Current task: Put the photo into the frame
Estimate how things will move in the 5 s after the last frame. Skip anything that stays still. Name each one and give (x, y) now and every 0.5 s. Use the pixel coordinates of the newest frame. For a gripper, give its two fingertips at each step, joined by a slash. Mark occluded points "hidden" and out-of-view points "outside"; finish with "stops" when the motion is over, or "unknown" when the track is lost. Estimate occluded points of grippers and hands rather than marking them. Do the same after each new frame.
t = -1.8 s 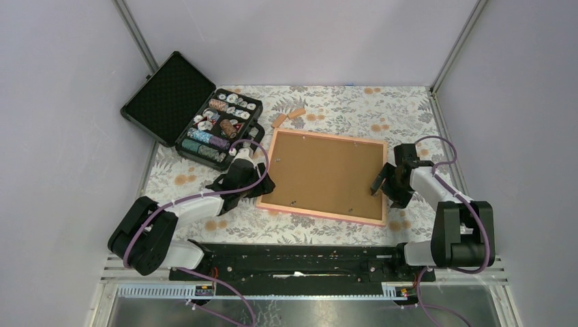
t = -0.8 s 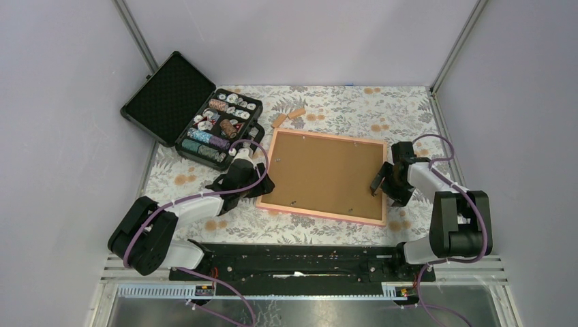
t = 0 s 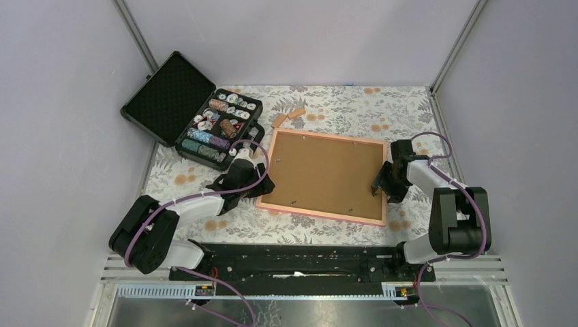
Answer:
wooden picture frame: (326, 175) (326, 175) (326, 175) (326, 175) (326, 175) (326, 174) (333, 173) stops
robot's left gripper: (260, 188)/(274, 185) (260, 188)/(274, 185) (260, 187)/(274, 184) (260, 188)/(273, 185) (259, 188)/(274, 185) (261, 189)/(279, 184) (276, 201)/(295, 200) (301, 230)/(320, 233) (292, 208)/(315, 214) (284, 192)/(308, 196) (283, 200)/(305, 205)
robot's right gripper: (374, 193)/(388, 201) (377, 195)/(387, 200) (380, 195)/(387, 198) (380, 195)/(387, 197) (377, 191)/(387, 193) (365, 181)/(386, 188) (373, 168)/(394, 173) (347, 147)/(366, 152) (364, 156)/(386, 165) (377, 191)/(393, 206) (376, 196)/(384, 204)

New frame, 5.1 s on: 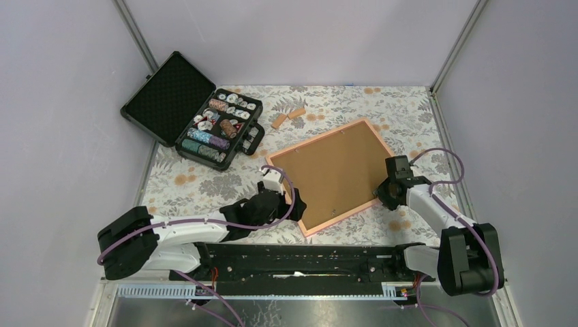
wooden picture frame: (336, 174) (333, 174) (323, 187) (324, 186) (325, 186) (322, 184) stops
robot's left gripper: (283, 199)/(305, 204) (280, 198)/(303, 203) (275, 177)/(298, 176) (263, 185)/(284, 181) (266, 191)/(287, 188) stops
robot's right gripper: (377, 197)/(384, 203) (379, 195)/(380, 196) (377, 190)/(377, 190) (371, 176)/(388, 182) (371, 173)/(384, 178) (375, 171)/(380, 173) (375, 171)/(378, 172) (369, 169)/(382, 174) (372, 171)/(378, 173) stops

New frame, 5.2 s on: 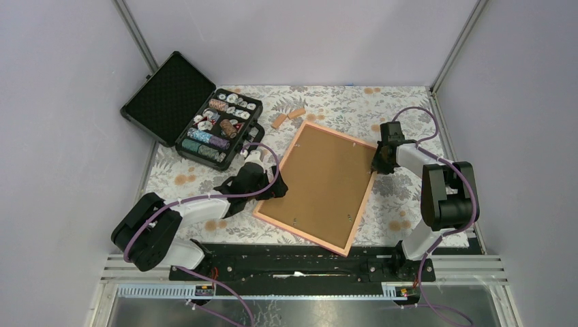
robot's left gripper: (266, 190)/(287, 187) (266, 190)/(287, 188) (268, 195)/(289, 193) (274, 201)/(296, 201) stops
robot's right gripper: (374, 171)/(377, 172) (358, 171)/(374, 178) (355, 170)/(373, 177) (353, 164)/(373, 171) (358, 200)/(373, 204) (357, 204)/(371, 207) (357, 207)/(371, 210) (358, 205)/(372, 209) (365, 206)/(370, 208) (364, 206)/(370, 208) (351, 194)/(371, 199)

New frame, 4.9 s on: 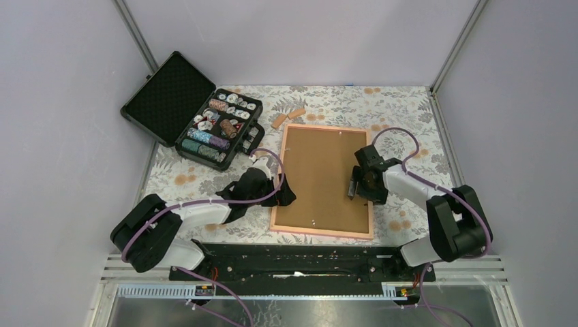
wooden picture frame: (324, 181) (331, 177) (339, 175) (347, 173) (348, 173) (348, 173) (352, 182) stops
robot's left gripper: (275, 197)/(295, 197) (306, 210)/(326, 215) (320, 222)/(340, 230) (282, 188)/(305, 192) (261, 182)/(285, 183) (251, 178)/(276, 176) (247, 172)/(270, 169) (253, 179)/(277, 176) (262, 179)/(286, 178) (264, 181)/(288, 179) (267, 183)/(290, 182)
robot's right gripper: (352, 197)/(372, 203) (349, 170)/(369, 174) (345, 158)/(368, 162) (326, 165)/(345, 167) (298, 164)/(311, 162) (300, 171)/(301, 171) (307, 191)/(307, 191) (309, 186)/(330, 175) (381, 189)/(401, 202) (409, 196)/(421, 211) (403, 201)/(410, 211)

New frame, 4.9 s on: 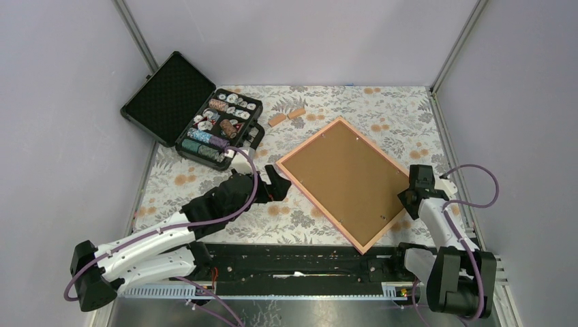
wooden picture frame: (350, 182) (344, 176) (339, 172) (336, 178) (332, 184) (329, 187) (327, 186) (327, 186) (326, 186) (325, 186) (321, 184)
robot's left gripper: (267, 183)/(290, 181) (268, 190)/(290, 188) (268, 189)/(289, 187) (268, 189)/(290, 188) (269, 190)/(290, 188) (272, 193)/(294, 191) (273, 195)/(295, 195) (275, 205)/(296, 205) stops
robot's right gripper: (406, 201)/(413, 211) (402, 201)/(406, 207) (393, 188)/(396, 191) (389, 185)/(392, 187) (394, 182)/(398, 183) (386, 177)/(390, 178) (378, 166)/(394, 175) (370, 188)/(387, 203) (371, 195)/(386, 207) (372, 198)/(385, 207) (372, 201)/(378, 205)

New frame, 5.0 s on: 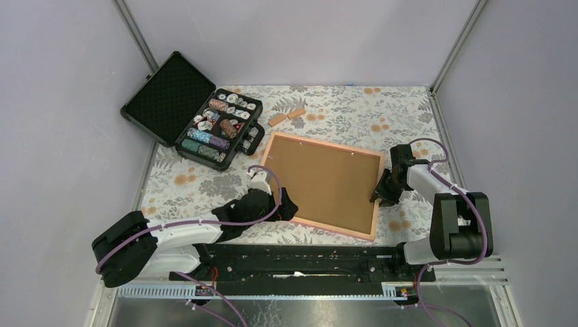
wooden picture frame: (321, 184) (321, 184) (321, 184) (322, 184) (322, 184) (322, 184) (327, 178) (332, 172) (338, 166) stops
robot's left gripper: (276, 207)/(297, 207) (276, 207)/(297, 207) (276, 207)/(296, 207) (276, 207)/(297, 207) (279, 213)/(298, 213) (281, 224)/(301, 221) (291, 209)/(311, 205) (294, 181)/(314, 177) (294, 177)/(312, 173) (279, 189)/(296, 187) (263, 186)/(280, 177)
robot's right gripper: (372, 201)/(378, 205) (373, 201)/(378, 204) (373, 201)/(379, 204) (376, 201)/(381, 204) (367, 190)/(387, 203) (369, 192)/(381, 200) (371, 203)/(374, 207) (362, 211)/(365, 214) (345, 221)/(354, 230) (334, 208)/(348, 215) (315, 210)/(329, 210)

